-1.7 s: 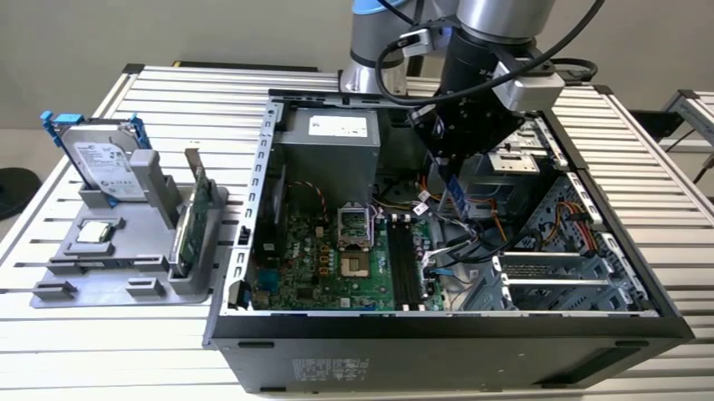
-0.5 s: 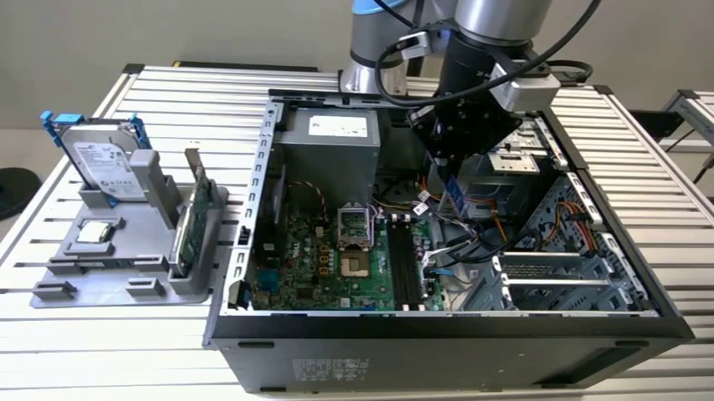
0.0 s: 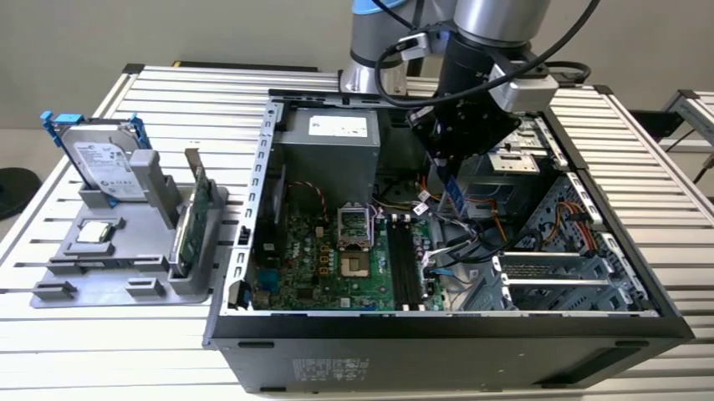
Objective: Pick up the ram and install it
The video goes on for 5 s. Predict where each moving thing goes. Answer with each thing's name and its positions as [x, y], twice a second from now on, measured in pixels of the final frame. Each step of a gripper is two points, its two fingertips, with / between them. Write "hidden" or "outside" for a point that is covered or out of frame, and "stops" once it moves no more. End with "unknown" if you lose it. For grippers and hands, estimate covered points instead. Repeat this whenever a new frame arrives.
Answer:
blue RAM stick: [447, 186] [447, 187] [447, 187] [446, 187] [446, 187] [446, 188] [446, 188] [446, 189] [445, 192] [444, 197] [441, 202]
gripper: [446, 177]/[446, 177] [445, 178]/[445, 178] [445, 178]/[445, 178] [444, 178]/[444, 178] [444, 179]/[444, 179] [444, 180]/[444, 180] [443, 180]/[443, 180] [443, 181]/[443, 181] [443, 184]/[443, 184] [442, 189]/[442, 189] [439, 193]/[439, 193]

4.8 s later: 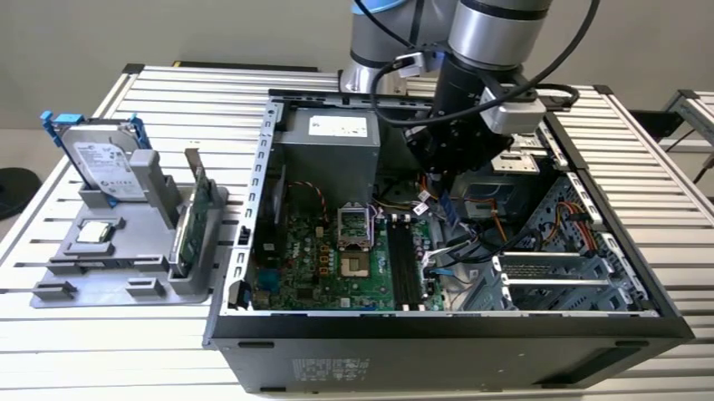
blue RAM stick: [442, 200] [440, 205] [438, 210] [436, 215] [434, 219] [432, 223] [431, 228] [430, 233] [430, 238] stops
gripper: [440, 191]/[440, 191] [437, 195]/[437, 195] [434, 199]/[434, 199] [433, 203]/[433, 203] [431, 207]/[431, 207] [430, 211]/[430, 211] [429, 215]/[429, 215] [428, 220]/[428, 220] stops

